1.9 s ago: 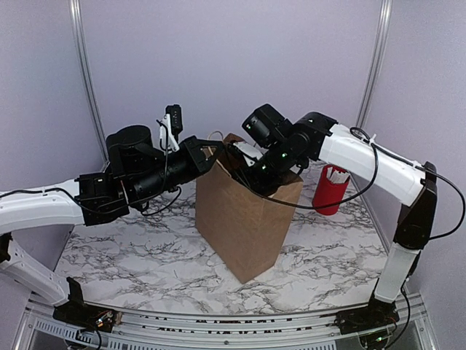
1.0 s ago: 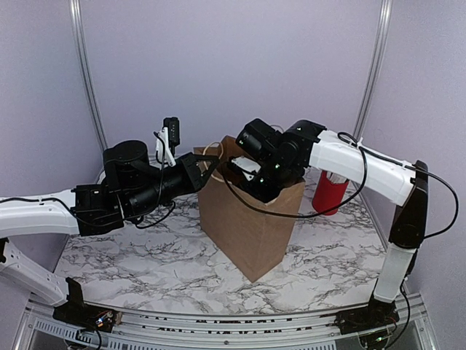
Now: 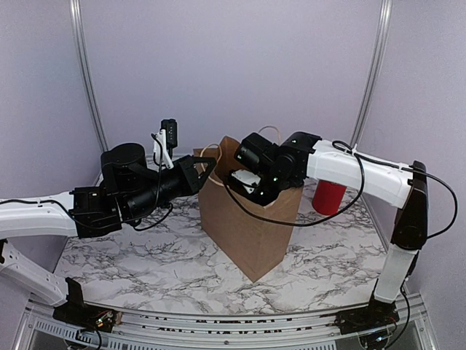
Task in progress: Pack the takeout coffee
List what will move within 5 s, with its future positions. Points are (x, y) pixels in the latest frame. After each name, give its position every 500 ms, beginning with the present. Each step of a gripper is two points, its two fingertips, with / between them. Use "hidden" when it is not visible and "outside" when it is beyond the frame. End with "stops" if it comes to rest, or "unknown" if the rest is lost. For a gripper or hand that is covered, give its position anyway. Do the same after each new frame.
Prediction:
brown paper bag: (248, 210) (248, 210) (249, 210) (249, 210) (249, 210) (250, 210) (252, 210) (253, 210) (257, 210) stops
robot's right gripper: (240, 225)/(258, 213) (241, 224)/(260, 212) (242, 220)/(261, 207) (244, 230)/(263, 216) (244, 228)/(263, 215) (244, 218)/(264, 204) (254, 233)/(273, 219) (249, 232)/(269, 217) (248, 230)/(273, 212) (245, 220)/(272, 202) (241, 205)/(270, 189)

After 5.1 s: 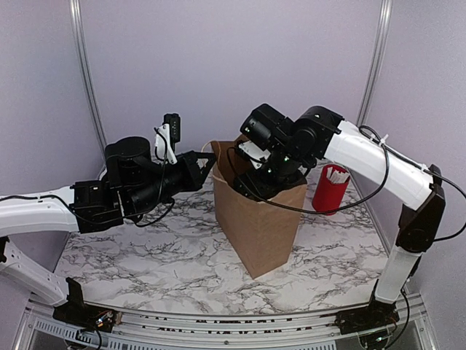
brown paper bag: (257, 208) (254, 208) (248, 208) (207, 202) (194, 202) (190, 203) stops
white wrapped straw: (326, 186) (326, 186) (326, 186) (326, 186) (326, 186) (326, 186) (326, 186) (326, 186) (326, 186) (326, 185) (327, 169)
robot's left gripper: (215, 158)/(215, 158) (214, 157)/(214, 157) (206, 148)/(206, 148) (173, 132)/(173, 132) (157, 137)/(161, 135) (127, 149)/(142, 139) (97, 152)/(121, 135) (81, 160)/(104, 142) (85, 180)/(107, 163) stops
robot's right gripper: (239, 201)/(269, 186) (230, 171)/(262, 162) (223, 134)/(254, 131) (272, 96)/(301, 102) (294, 131)/(322, 135) (301, 134)/(329, 138) (322, 146)/(347, 150) (326, 163)/(338, 164) (324, 167)/(333, 167) (326, 166)/(328, 166) (328, 149)/(328, 149)

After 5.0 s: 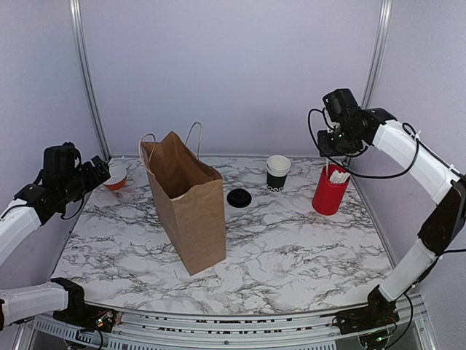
white wrapped straw: (327, 169) (331, 138) (307, 100) (270, 97) (238, 115) (209, 131) hidden hidden hidden hidden hidden
robot's left gripper: (84, 182)/(107, 166) (85, 183)/(108, 166) (86, 182)/(108, 166) (86, 182)/(108, 166) (87, 182)/(109, 166) (88, 182)/(110, 166) (88, 182)/(110, 166) (88, 182)/(110, 166) (91, 184)/(112, 168) (92, 195)/(114, 181) (84, 199)/(109, 191)
robot's right gripper: (328, 149)/(328, 149) (340, 124)/(340, 124) (340, 87)/(340, 87) (308, 80)/(308, 80) (271, 78)/(271, 78) (237, 118)/(237, 118) (214, 146)/(221, 142) (231, 149)/(254, 140) (284, 177)/(308, 171) (344, 201)/(368, 205) (343, 201)/(366, 202)

